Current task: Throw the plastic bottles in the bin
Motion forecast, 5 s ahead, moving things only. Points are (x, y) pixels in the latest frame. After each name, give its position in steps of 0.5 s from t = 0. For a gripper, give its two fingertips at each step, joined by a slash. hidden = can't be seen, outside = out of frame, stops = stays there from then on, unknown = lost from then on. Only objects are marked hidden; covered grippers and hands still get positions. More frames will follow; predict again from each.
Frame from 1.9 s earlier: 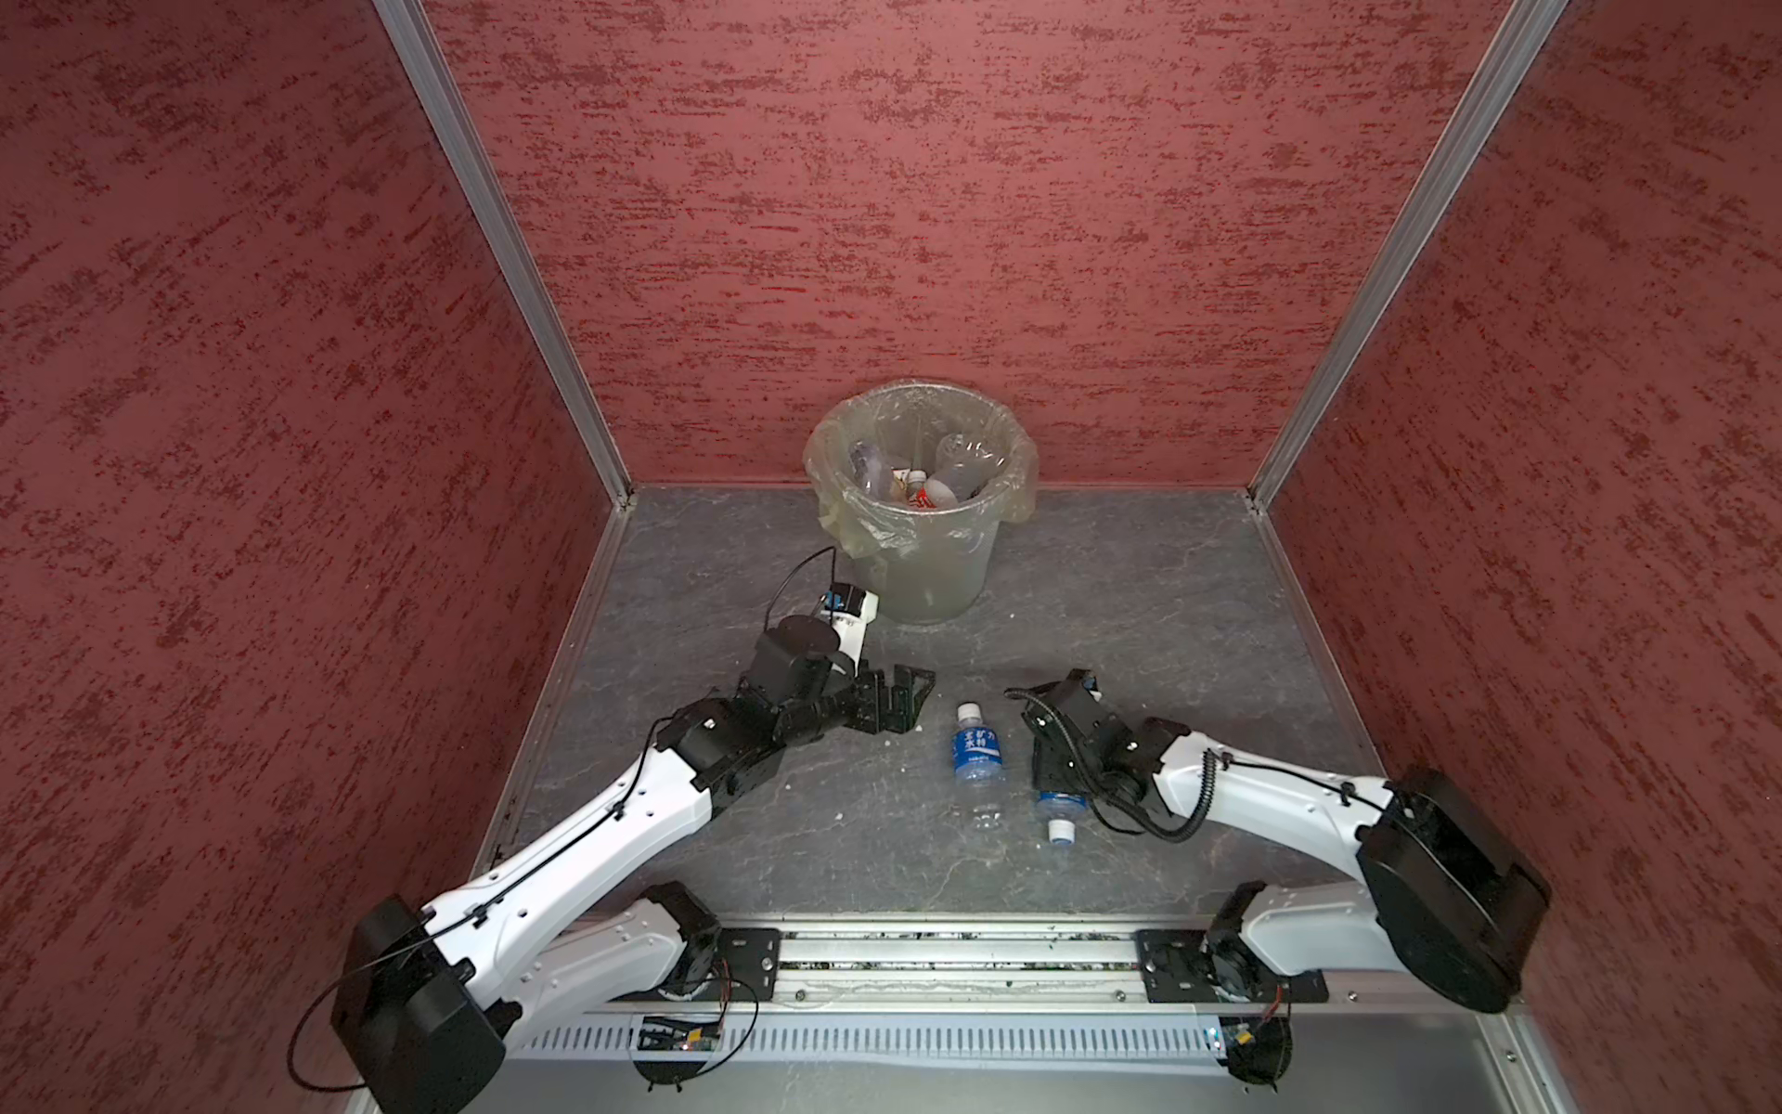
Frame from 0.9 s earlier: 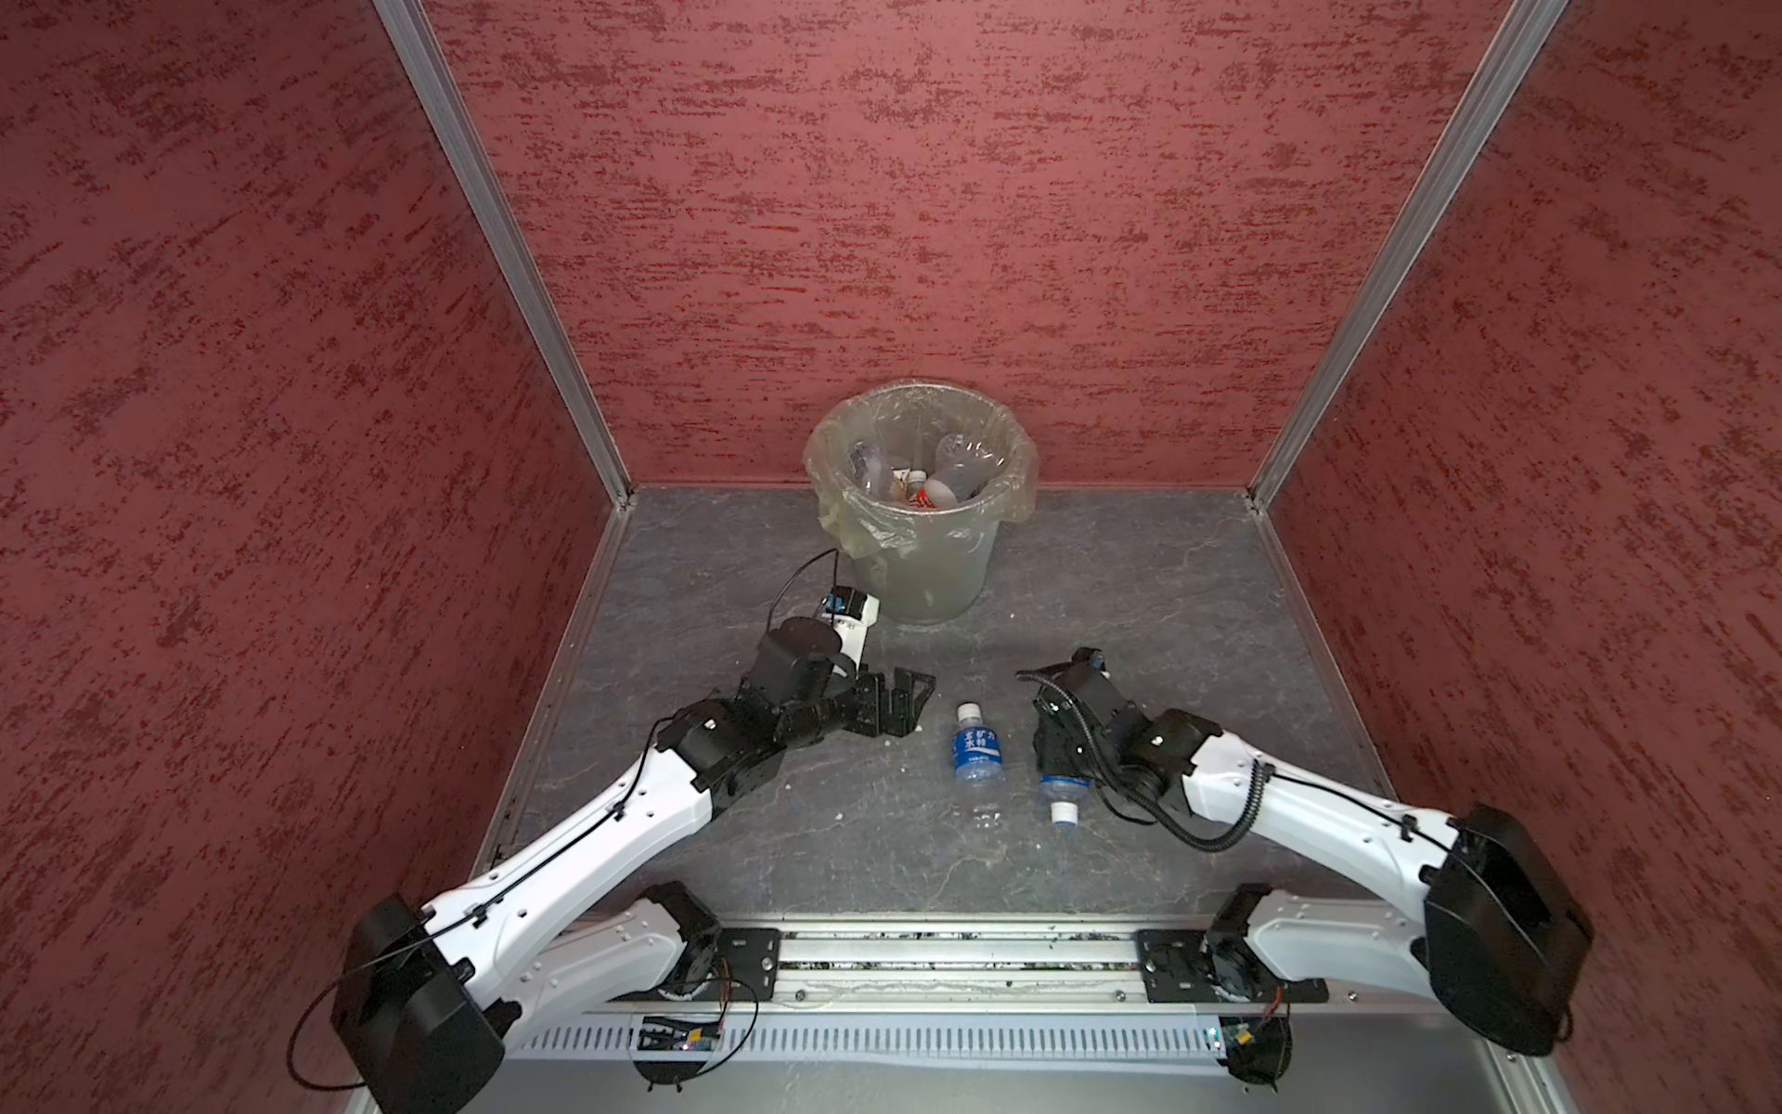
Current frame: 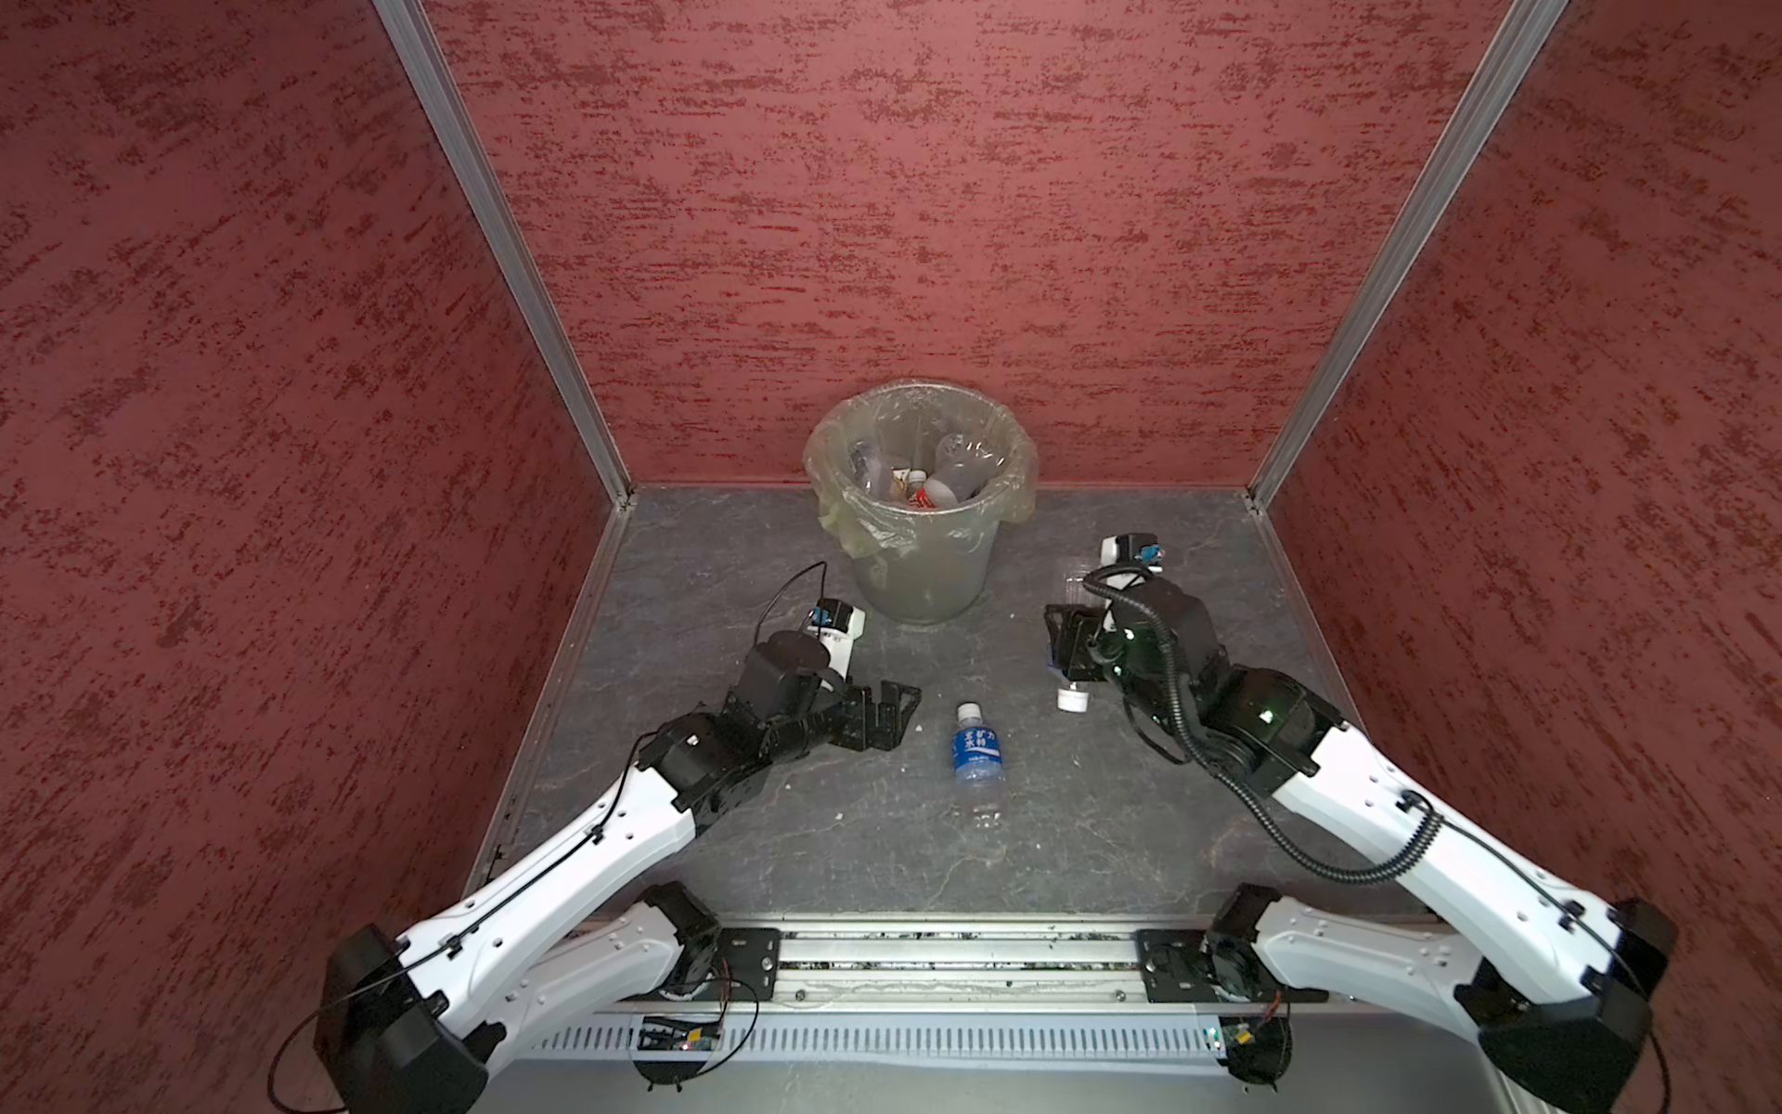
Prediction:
clear plastic bottle with blue label: (1078, 635) (1083, 543) (953, 439) (919, 448) stops
robot's left gripper: (854, 683)/(918, 696) (839, 703)/(904, 713) (842, 722)/(905, 728) (848, 727)/(910, 733) (877, 726)/(940, 736) (912, 733)/(976, 747) (922, 743)/(988, 757) (934, 749)/(1000, 762) (943, 756)/(1009, 769) (955, 761)/(1009, 773) (964, 761)/(1010, 772)
robot's right gripper: (1049, 610)/(1092, 611) (1054, 520)/(1100, 520) (933, 358)/(996, 360) (933, 397)/(1002, 396) (976, 403)/(1050, 403) (1023, 461)/(1097, 462) (1048, 516)/(1122, 518) (1072, 558)/(1145, 561) (1083, 592)/(1157, 596) (1086, 614)/(1159, 619) (1086, 614)/(1159, 619)

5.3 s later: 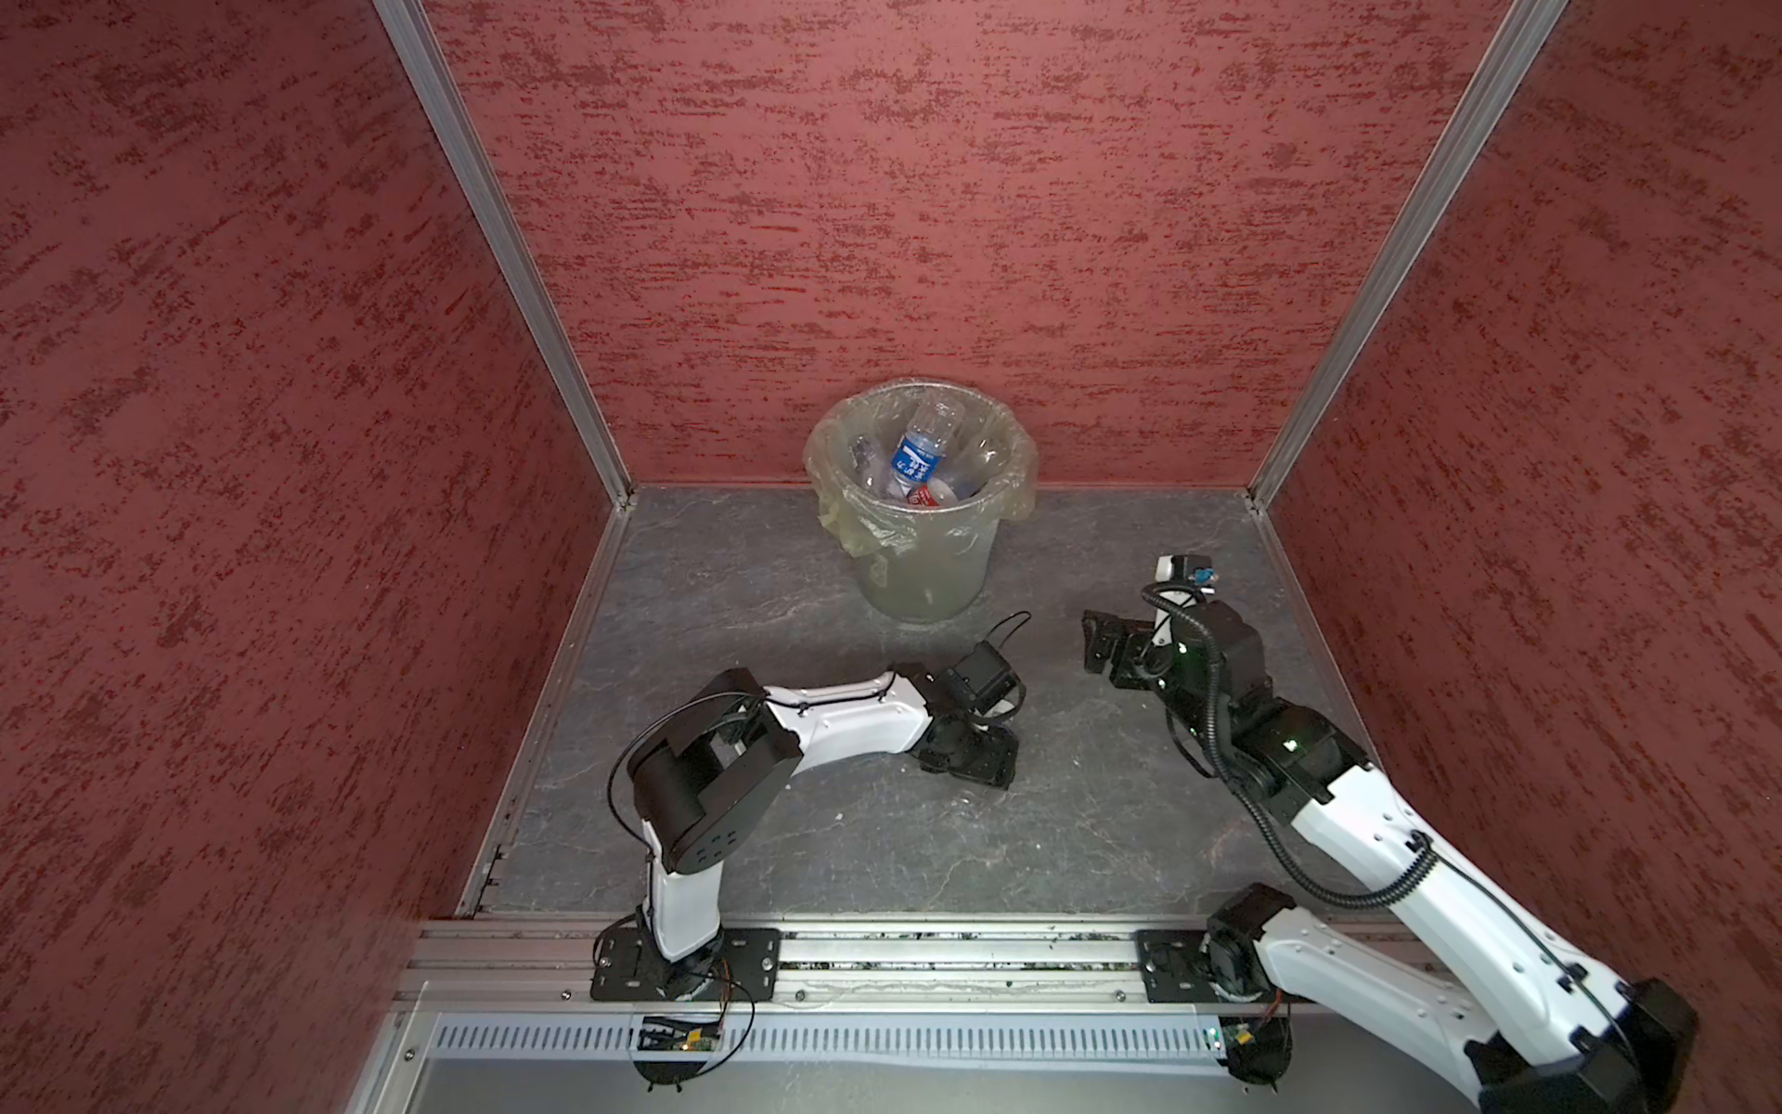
clear plastic bottle with blue label: (988, 758) (986, 747) (972, 725) (942, 696) (885, 675) (830, 622) (877, 459) (920, 449) (936, 480) stops
robot's left gripper: (962, 766)/(1012, 779) (965, 766)/(1005, 777) (957, 741)/(995, 753) (931, 701)/(968, 715) (881, 668)/(919, 683) (827, 630)/(868, 642) (861, 422)/(911, 425) (857, 403)/(921, 399) (803, 438)/(869, 435) (771, 528)/(835, 522) (736, 590)/(802, 576)
robot's right gripper: (1087, 615)/(1159, 621) (1092, 616)/(1165, 622) (1090, 629)/(1161, 635) (1077, 629)/(1148, 635) (1062, 629)/(1130, 633) (1055, 625)/(1122, 629) (1055, 624)/(1122, 629) (1068, 618)/(1136, 625) (1085, 604)/(1156, 610) (1150, 563)/(1223, 583) (1165, 596)/(1235, 617)

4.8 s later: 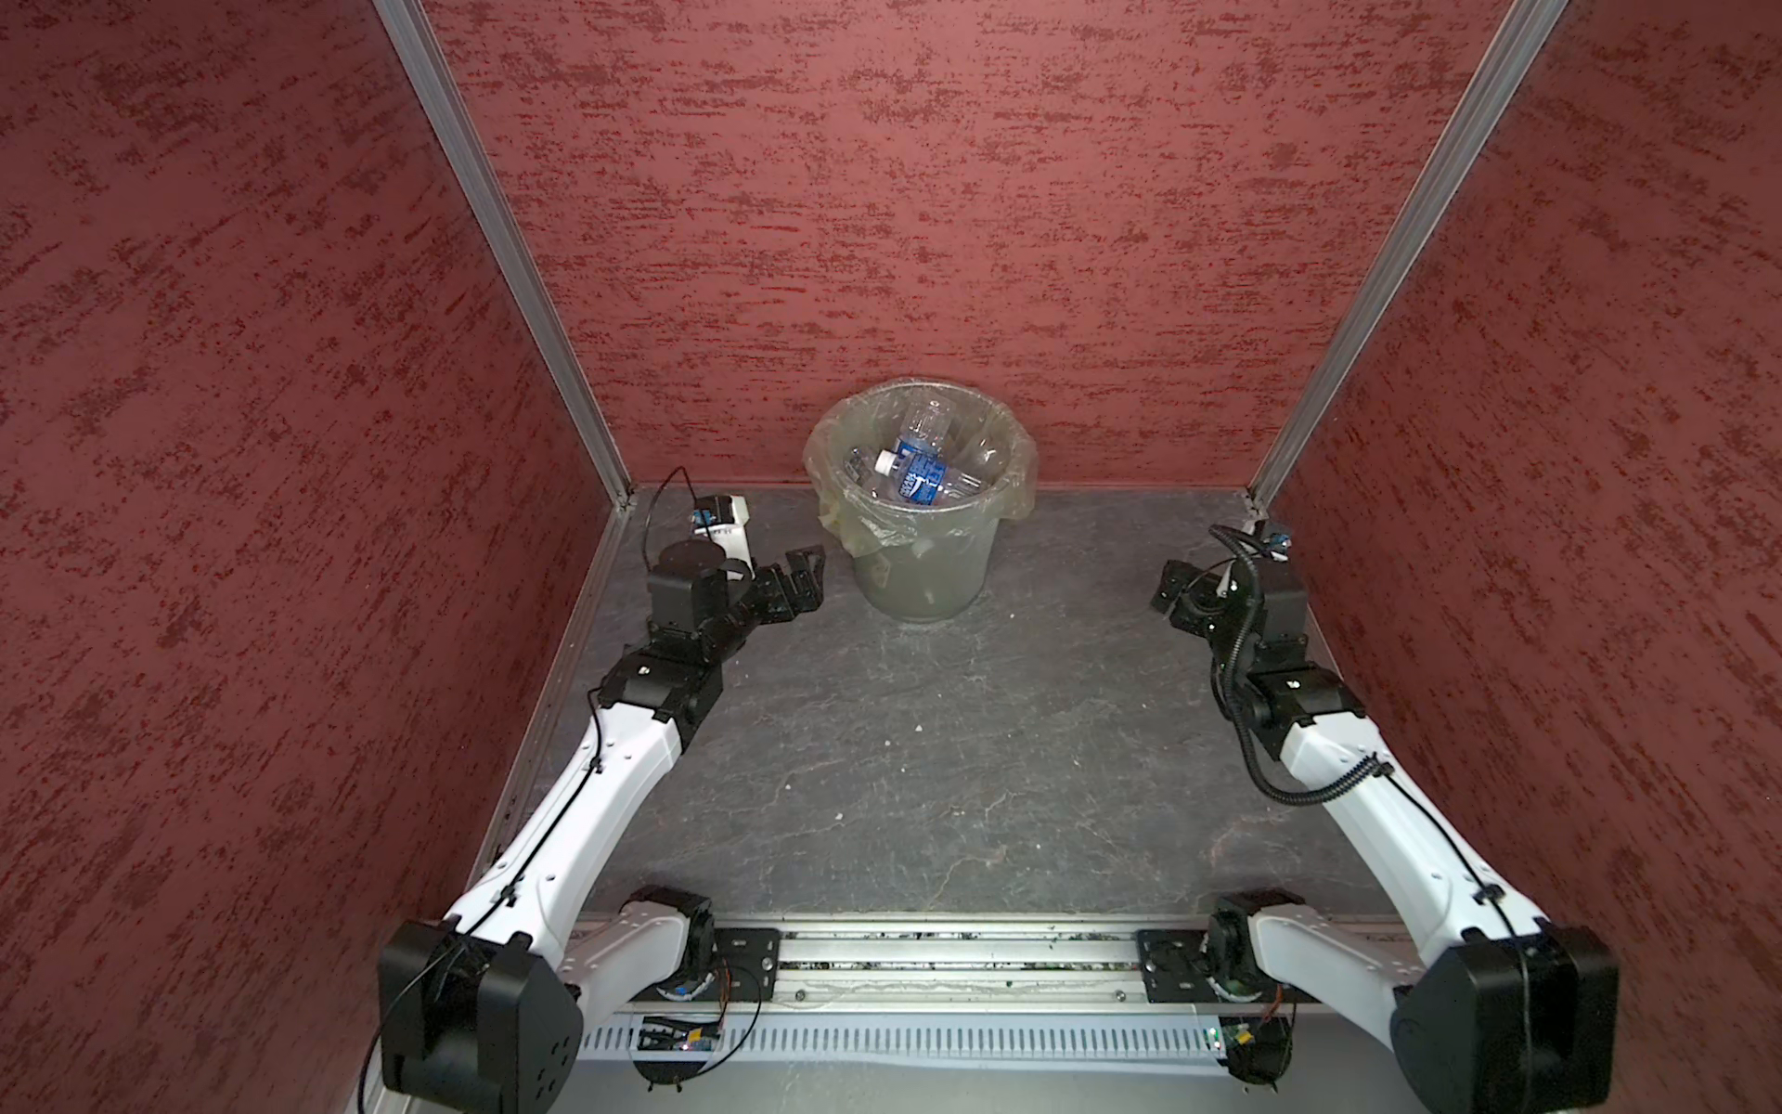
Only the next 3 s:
robot's left gripper: (755, 561)/(820, 551) (731, 608)/(800, 601) (712, 628)/(783, 629) stops
robot's right gripper: (1168, 565)/(1239, 588) (1170, 601)/(1242, 621) (1164, 614)/(1236, 628) stops

